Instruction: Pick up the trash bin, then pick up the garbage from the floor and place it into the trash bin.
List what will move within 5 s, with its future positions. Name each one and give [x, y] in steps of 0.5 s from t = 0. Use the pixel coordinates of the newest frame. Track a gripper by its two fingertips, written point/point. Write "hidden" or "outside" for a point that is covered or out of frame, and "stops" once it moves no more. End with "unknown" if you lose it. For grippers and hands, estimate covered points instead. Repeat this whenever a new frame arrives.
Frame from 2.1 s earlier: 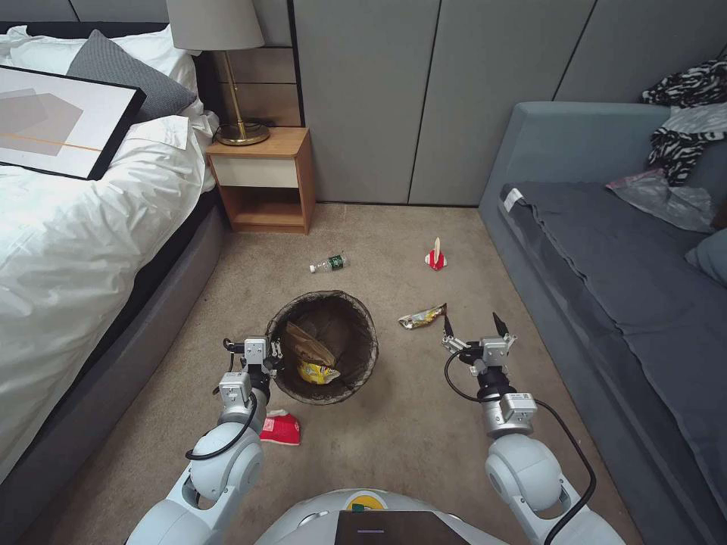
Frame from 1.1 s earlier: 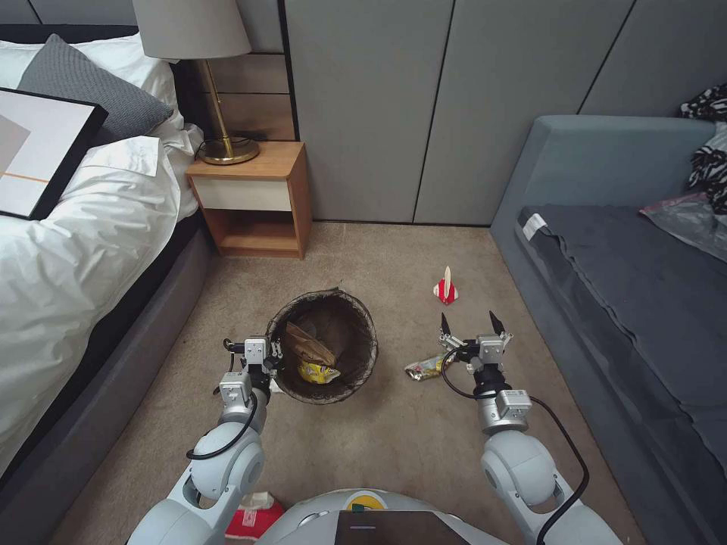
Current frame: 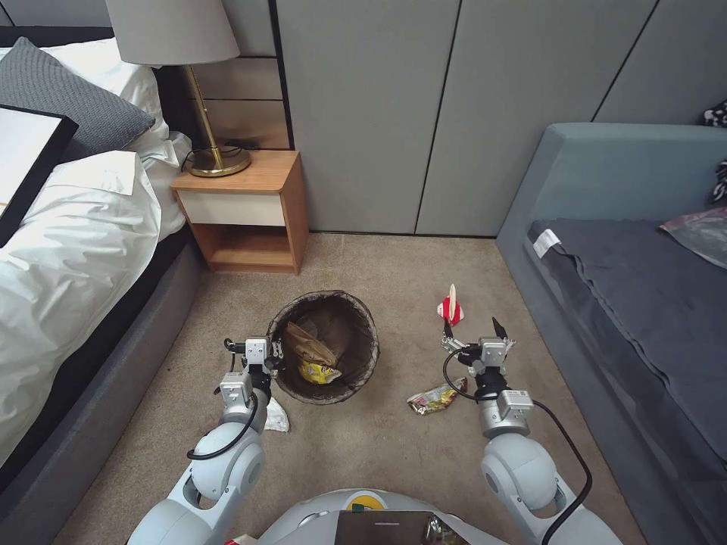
robot's right gripper: [492, 319]/[446, 318] [489, 324]/[445, 320] [483, 332]/[441, 328] [476, 342]/[436, 339] [475, 349]/[434, 345] [473, 351]/[433, 347] [466, 372]/[428, 362] [464, 383]/[427, 370] [462, 384]/[427, 369] [466, 391]/[432, 375] [465, 392]/[431, 376]

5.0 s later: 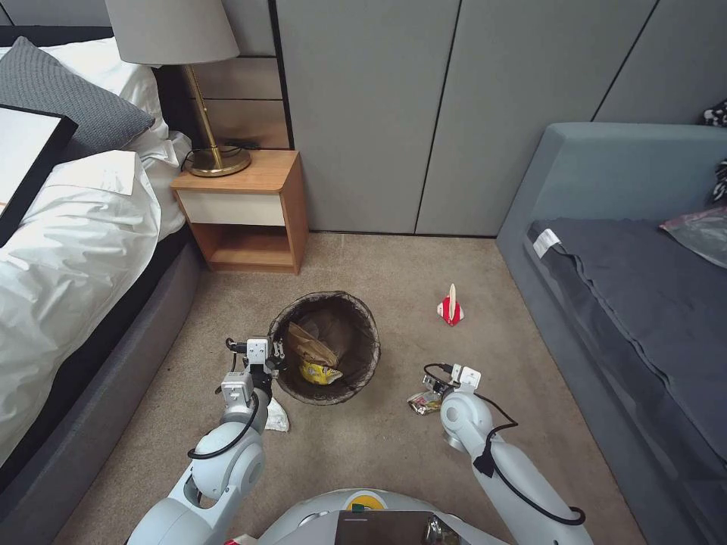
robot's right gripper: [465, 392]/[431, 376] [465, 392]/[431, 376] [460, 393]/[429, 378] [456, 392]/[439, 383] [446, 390]/[446, 390] [446, 391]/[446, 391] [447, 390]/[447, 390] [453, 388]/[449, 387] [462, 391]/[439, 381] [468, 399]/[433, 383] [462, 397]/[429, 381]

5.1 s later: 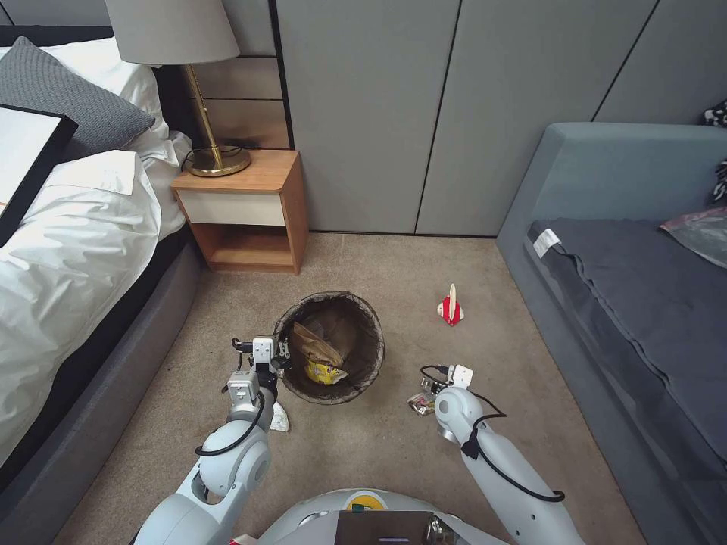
dark round trash bin: [329, 347] [329, 347] [329, 347] [329, 347] [333, 351] [343, 361] [349, 366] stops
crumpled foil snack wrapper: [437, 397] [437, 397] [436, 397] [438, 400] [442, 394] [447, 325] [433, 287] [403, 311] [374, 335] [356, 351] [354, 357]
robot's left gripper: [286, 326]/[287, 326] [286, 326]/[287, 326] [286, 326]/[287, 326] [287, 325]/[288, 325] [291, 328]/[292, 328] [303, 338]/[304, 338] [308, 342]/[309, 342] stops
robot's right gripper: [461, 396]/[428, 381] [460, 395]/[428, 380] [455, 392]/[431, 382] [445, 388]/[441, 387] [448, 381]/[448, 381] [456, 304]/[456, 304] [429, 249]/[429, 249] [379, 290]/[379, 291] [353, 339]/[352, 339] [358, 343]/[350, 350] [369, 337]/[342, 359]

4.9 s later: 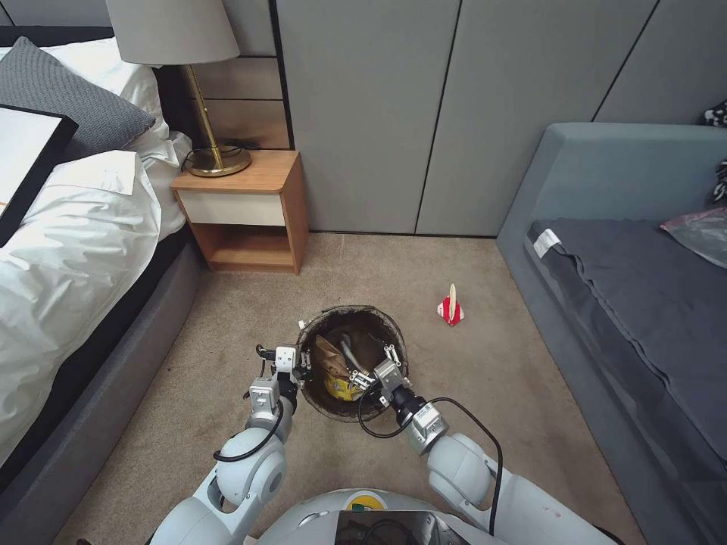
dark round trash bin: [352, 363] [351, 364] [345, 360] [340, 357] stops
red and white paper carton: [451, 308] [451, 308] [451, 308] [451, 308] [451, 308] [454, 315] [461, 334] [467, 354] [473, 372] stops
robot's left gripper: [310, 337]/[311, 337] [309, 338]/[310, 338] [306, 337]/[307, 337] [299, 334]/[300, 334] stops
robot's right gripper: [366, 338]/[344, 356] [375, 320]/[337, 346] [488, 268]/[438, 273] [516, 319]/[466, 318] [504, 331]/[457, 330] [503, 330]/[456, 330] [501, 330]/[454, 329] [501, 329]/[455, 328] [500, 327]/[453, 325] [506, 328]/[460, 325] [503, 332]/[462, 331]

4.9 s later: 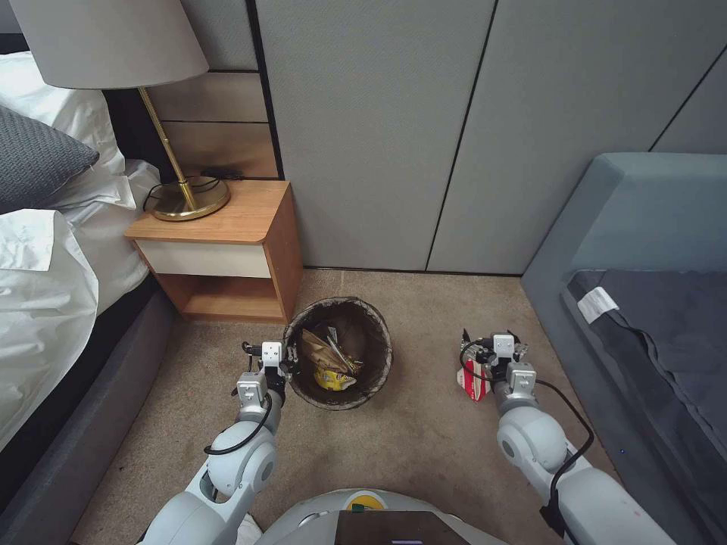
dark round trash bin: [337, 353] [337, 353] [339, 354] [340, 354] [341, 354] [342, 354] [343, 354] [343, 354] [344, 354] [345, 355] [350, 363]
crumpled foil snack wrapper: [342, 350] [342, 350] [344, 351] [344, 351] [346, 351] [346, 351] [347, 351] [348, 351] [349, 351] [350, 352] [354, 359]
red and white paper carton: [475, 377] [475, 377] [475, 377] [475, 377] [475, 377] [475, 377] [475, 377] [475, 377] [473, 376] [473, 374] [487, 328]
robot's right gripper: [507, 331]/[465, 329] [495, 340]/[458, 340] [501, 352]/[464, 351] [495, 356]/[460, 354] [491, 365]/[456, 363] [493, 369]/[458, 366] [492, 373]/[457, 370] [486, 377]/[459, 374] [474, 376]/[465, 375] [471, 375]/[471, 375] [481, 362]/[481, 362]

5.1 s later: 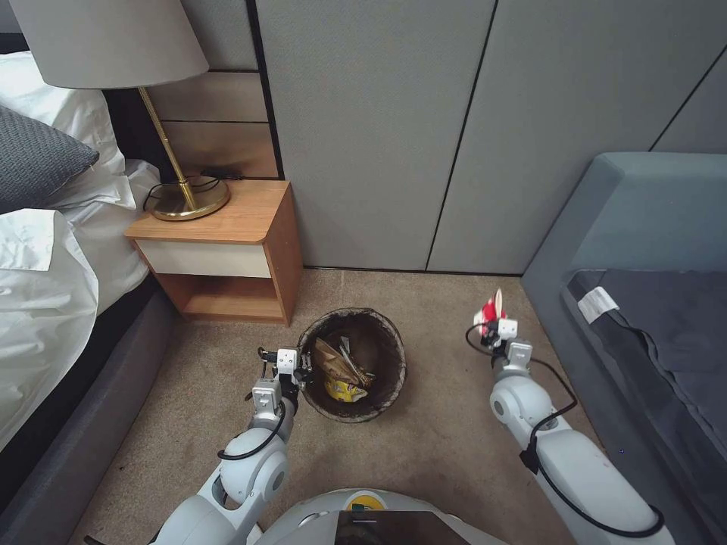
dark round trash bin: [351, 364] [353, 366] [354, 366] [353, 364] [353, 362] [353, 361] [350, 360] [343, 357] [338, 355] stops
crumpled foil snack wrapper: [354, 361] [356, 362] [357, 363] [356, 360] [355, 358] [355, 357] [353, 355] [347, 351] [343, 349] stops
red and white paper carton: [491, 317] [450, 283] [412, 265] [389, 306] [366, 347] [353, 374] [352, 376] [347, 373] [342, 370] stops
robot's left gripper: [307, 337]/[308, 337] [314, 343]/[315, 343] [313, 340]/[314, 340] [313, 337]/[314, 337] [312, 336]/[312, 336] [312, 336]/[313, 336] [311, 336]/[312, 336] [302, 332]/[303, 332] [292, 331]/[293, 331] stops
robot's right gripper: [488, 347]/[487, 347] [495, 269]/[495, 269] [410, 270]/[410, 270] [371, 323]/[370, 323] [355, 349]/[355, 350] [370, 341]/[349, 361] [398, 309]/[359, 338] [524, 284]/[469, 286] [514, 319]/[462, 317] [506, 320]/[456, 319] [503, 319]/[453, 318]

